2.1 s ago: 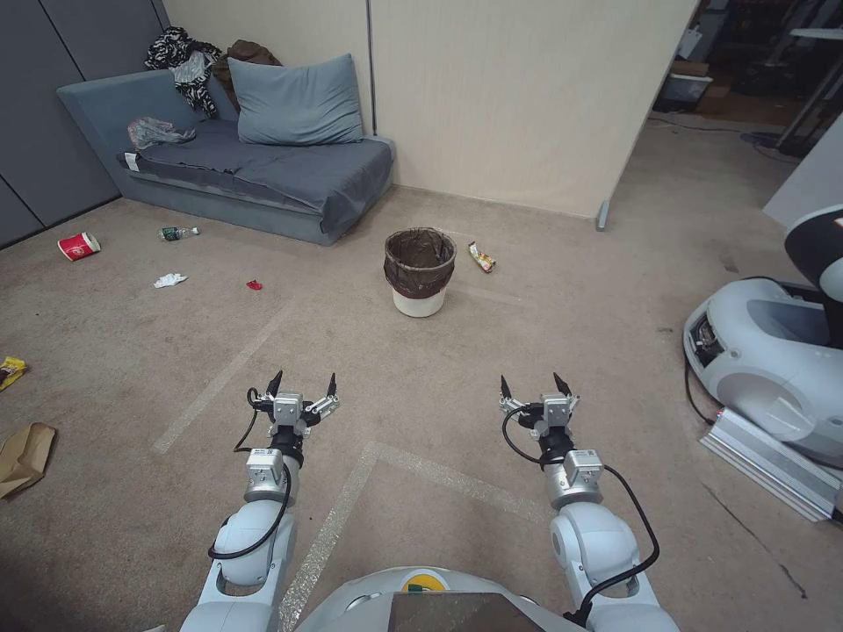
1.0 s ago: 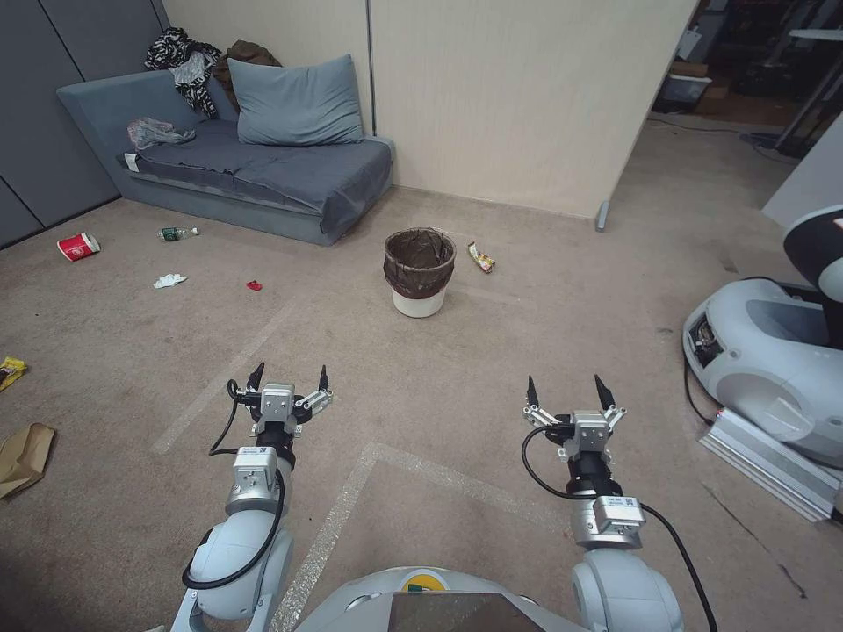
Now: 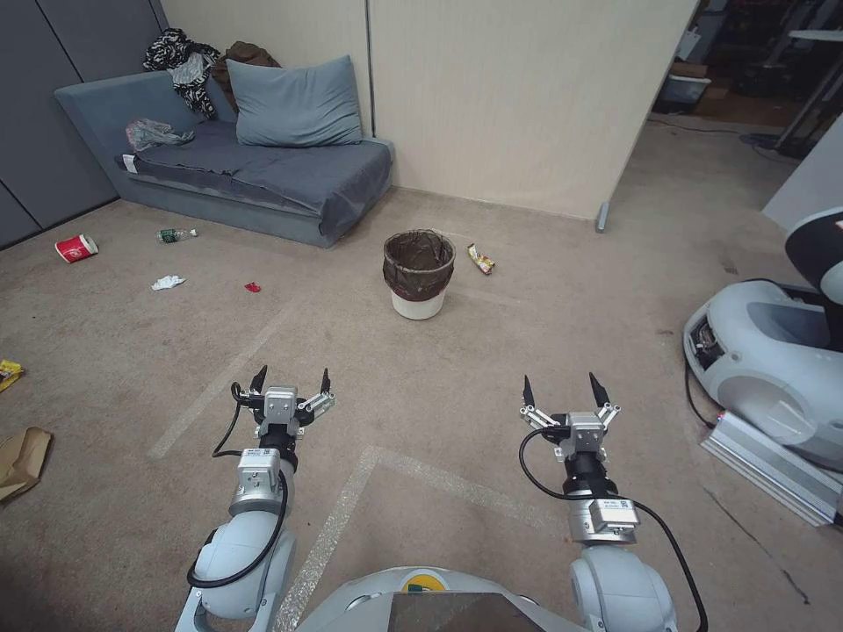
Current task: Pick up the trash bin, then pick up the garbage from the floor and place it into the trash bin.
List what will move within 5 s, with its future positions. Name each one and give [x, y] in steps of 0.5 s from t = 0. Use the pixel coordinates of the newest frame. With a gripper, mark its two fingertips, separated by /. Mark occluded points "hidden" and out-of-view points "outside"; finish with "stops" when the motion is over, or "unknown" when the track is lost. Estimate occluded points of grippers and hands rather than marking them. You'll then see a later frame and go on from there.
white trash bin with dark liner: [418, 274] [416, 301] [419, 352] [421, 385] [423, 402] stops
colorful snack wrapper: [481, 259] [485, 280] [496, 317] [503, 341] [506, 353] stops
robot's left gripper: [270, 366]/[329, 368] [272, 366]/[330, 368] [272, 366]/[330, 368] [274, 366]/[332, 368] [298, 374]/[354, 375] [358, 381]/[403, 382] [359, 390]/[401, 387] [347, 394]/[389, 388] [348, 392]/[389, 385] [359, 391]/[397, 385] [361, 395]/[393, 390]
robot's right gripper: [588, 374]/[526, 376] [586, 375]/[525, 377] [584, 375]/[523, 378] [586, 374]/[525, 377] [585, 373]/[523, 377] [585, 373]/[523, 378] [580, 371]/[518, 377] [569, 372]/[510, 379] [565, 374]/[507, 382] [564, 375]/[505, 383] [559, 378]/[501, 387]

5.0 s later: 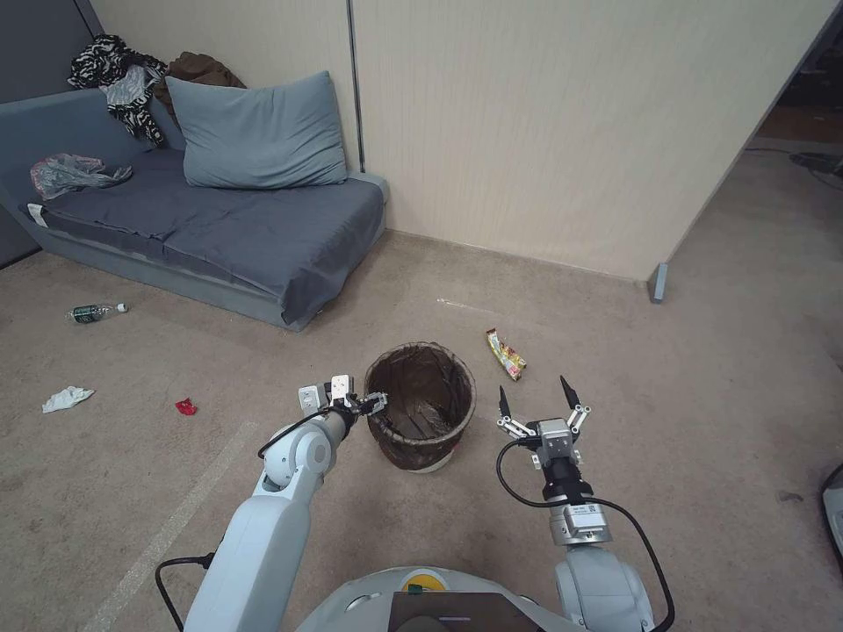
white trash bin with dark liner: [420, 406] [420, 408] [421, 412] [417, 416] [413, 420] [416, 406] [409, 400] stops
colorful snack wrapper: [507, 355] [509, 357] [511, 357] [510, 356] [507, 355] [507, 355] [507, 355] [507, 355] [507, 355] [510, 364] [513, 375]
robot's left gripper: [361, 395]/[393, 390] [381, 401]/[393, 400] [386, 407]/[388, 407] [385, 410]/[387, 409] [368, 403]/[368, 403] [363, 373]/[363, 373] [354, 369]/[354, 369] stops

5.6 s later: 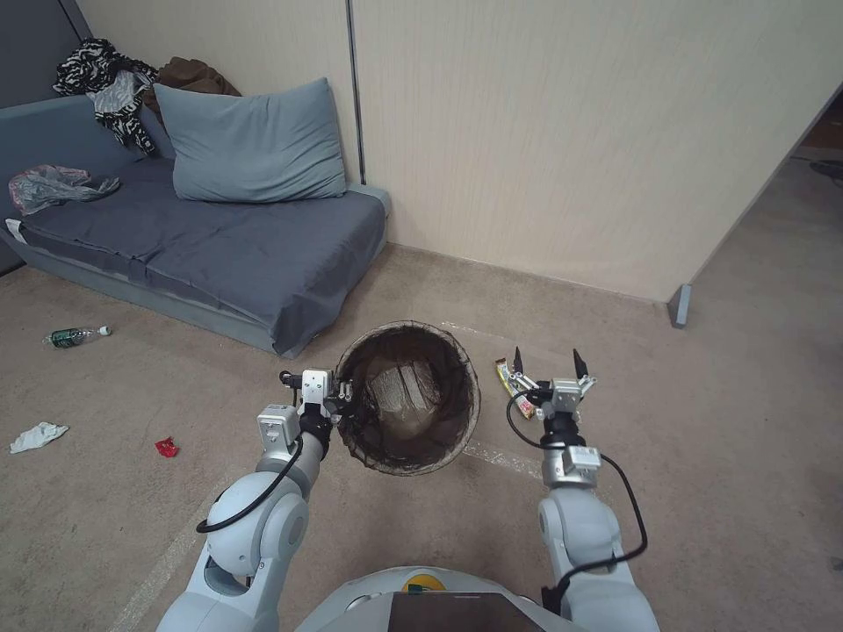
robot's right gripper: [572, 350]/[517, 347] [545, 357]/[500, 357] [536, 366]/[496, 369] [538, 371]/[499, 373] [544, 386]/[506, 387] [546, 396]/[509, 396] [541, 396]/[506, 396] [530, 395]/[516, 395] [525, 395]/[525, 395] [529, 391]/[523, 391] [538, 390]/[512, 390]

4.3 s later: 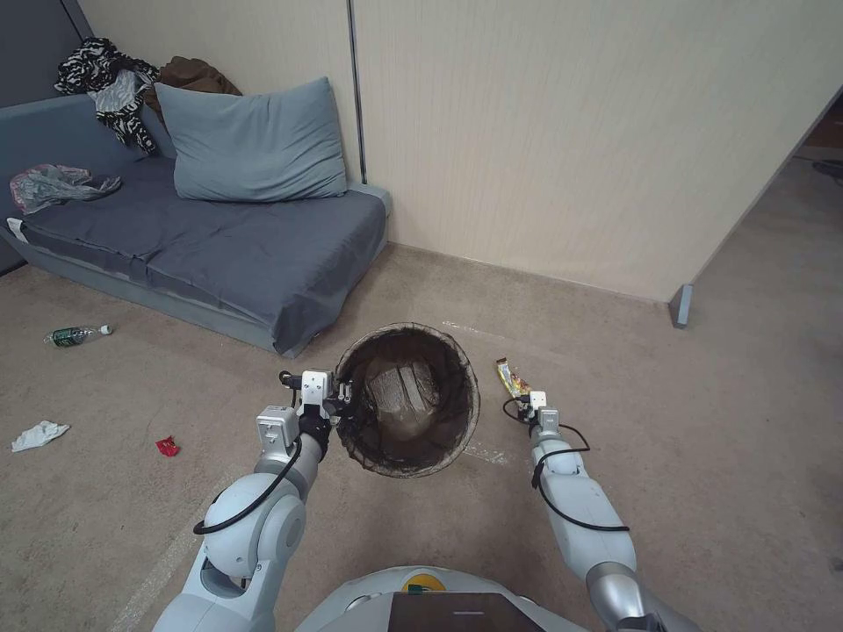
colorful snack wrapper: [518, 388] [518, 388] [518, 388] [518, 388] [518, 387] [518, 386] [521, 385] [527, 381] [532, 366] [522, 288] [429, 316]
robot's right gripper: [526, 393]/[525, 393] [535, 390]/[516, 389] [541, 390]/[506, 390] [539, 385]/[504, 385] [541, 396]/[506, 395] [540, 401]/[510, 399] [534, 398]/[518, 396] [528, 396]/[528, 396] [531, 378]/[530, 378] [519, 304]/[519, 304] [442, 335]/[442, 335]

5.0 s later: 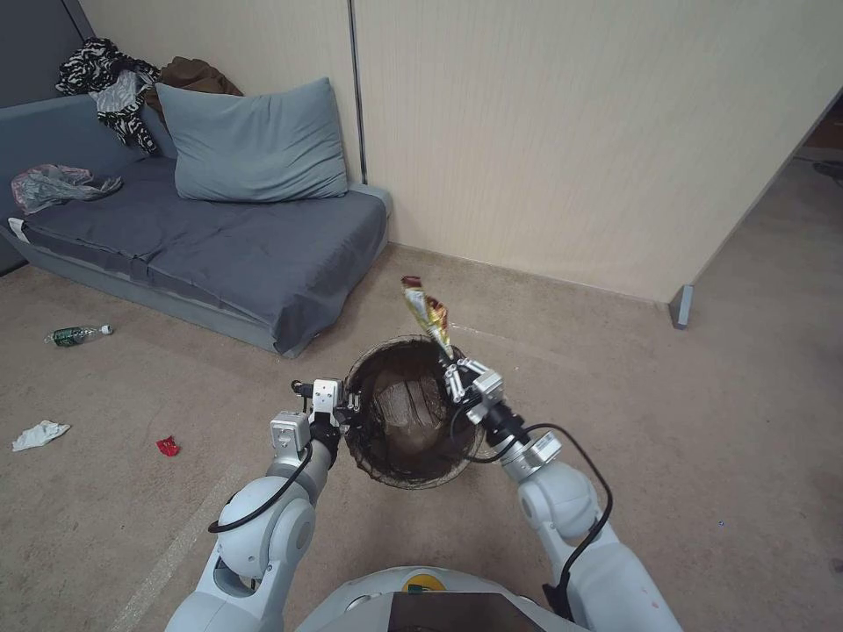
white trash bin with dark liner: [414, 412] [412, 414] [411, 416] [411, 415] [411, 415] [406, 411] [402, 407] stops
colorful snack wrapper: [429, 316] [415, 345] [400, 374] [405, 403] [410, 432] [408, 430] [407, 428] stops
robot's right gripper: [442, 335]/[442, 335] [405, 378]/[405, 378] [407, 389]/[402, 392] [418, 380]/[391, 400] [429, 378]/[388, 410] [452, 354]/[404, 387] [554, 337]/[492, 344] [579, 361]/[517, 361] [579, 374]/[521, 373] [579, 369]/[521, 368] [577, 364]/[520, 364]

